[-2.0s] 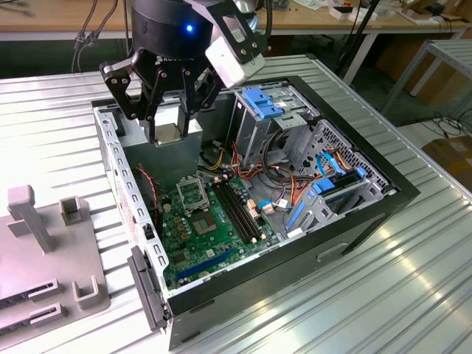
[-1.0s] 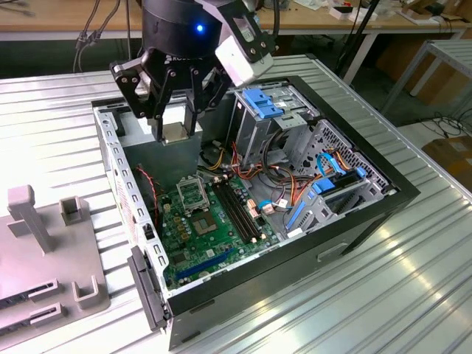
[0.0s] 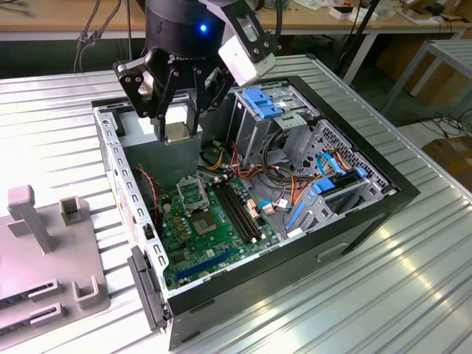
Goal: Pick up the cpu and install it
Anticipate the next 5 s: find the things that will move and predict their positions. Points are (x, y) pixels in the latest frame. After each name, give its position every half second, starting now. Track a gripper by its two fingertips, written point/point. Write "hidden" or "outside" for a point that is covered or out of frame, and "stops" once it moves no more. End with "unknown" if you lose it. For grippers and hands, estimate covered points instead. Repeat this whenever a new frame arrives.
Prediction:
square silver CPU: (177, 132) (179, 133) (184, 133) (192, 132) (200, 130) (208, 129) (215, 128) stops
gripper: (188, 131)/(161, 136) (190, 132)/(163, 137) (194, 133)/(167, 138) (203, 131)/(177, 136) (213, 129)/(187, 134) (220, 128)/(196, 133) (223, 127)/(199, 132) stops

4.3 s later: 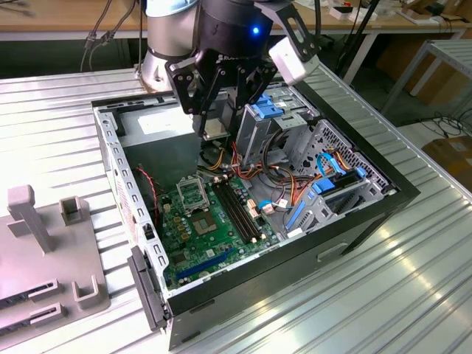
square silver CPU: (215, 128) (216, 129) (216, 130) (217, 131) (217, 132) (218, 133) (218, 133) (219, 134) stops

